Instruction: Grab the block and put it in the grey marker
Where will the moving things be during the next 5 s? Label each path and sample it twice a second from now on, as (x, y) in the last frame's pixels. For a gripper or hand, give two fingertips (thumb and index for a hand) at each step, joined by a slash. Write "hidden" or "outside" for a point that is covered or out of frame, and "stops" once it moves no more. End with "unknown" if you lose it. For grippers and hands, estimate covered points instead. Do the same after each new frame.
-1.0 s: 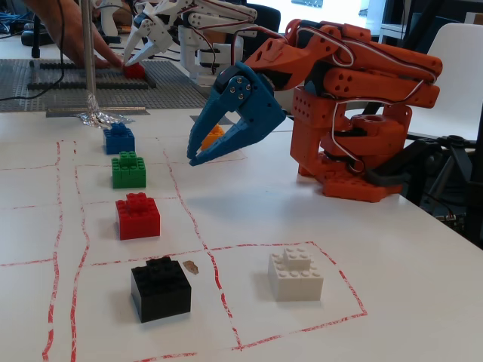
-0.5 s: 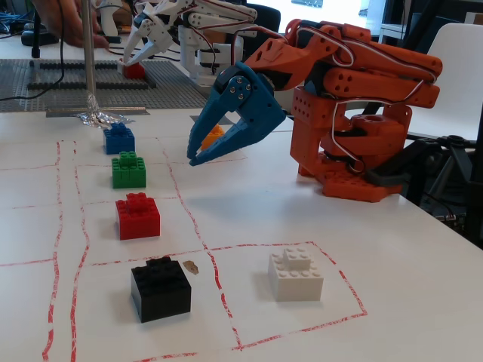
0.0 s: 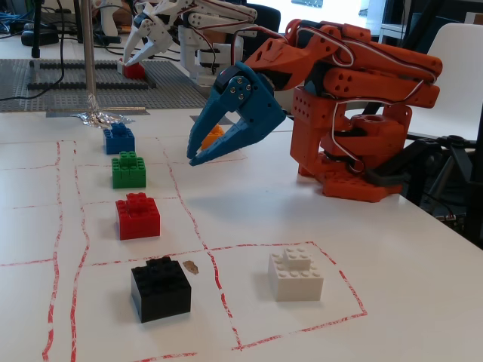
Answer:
red block: (137, 216) (137, 216) (137, 216) (137, 216) (137, 216) (136, 217) (134, 218) (133, 217) (153, 171) (187, 105) (207, 96)
human hand: outside outside outside outside outside outside (102, 39)/(122, 33) (115, 57)/(132, 54) (123, 72)/(137, 69) (130, 74)/(147, 68) outside
gripper: (189, 162)/(189, 162) (217, 166)/(217, 166) (220, 139)/(220, 139) (200, 168)/(244, 163) (184, 190)/(245, 178) (162, 204)/(224, 194) (153, 217)/(193, 210) (149, 215)/(163, 213) (171, 181)/(185, 179) (193, 92)/(204, 92) (212, 90)/(222, 89)

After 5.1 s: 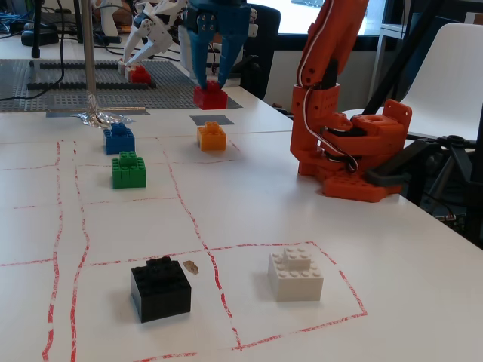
red block: (211, 97) (209, 94) (210, 101) (211, 108) (212, 112) stops
gripper: (215, 93)/(224, 93) (215, 92)/(223, 92) (219, 111)/(229, 111) (217, 109)/(255, 108) (240, 65)/(266, 64) (236, 88)/(237, 88) (162, 115)/(162, 115) (132, 107)/(132, 107) (180, 163)/(180, 163) (186, 171)/(186, 171) (188, 165)/(188, 165)

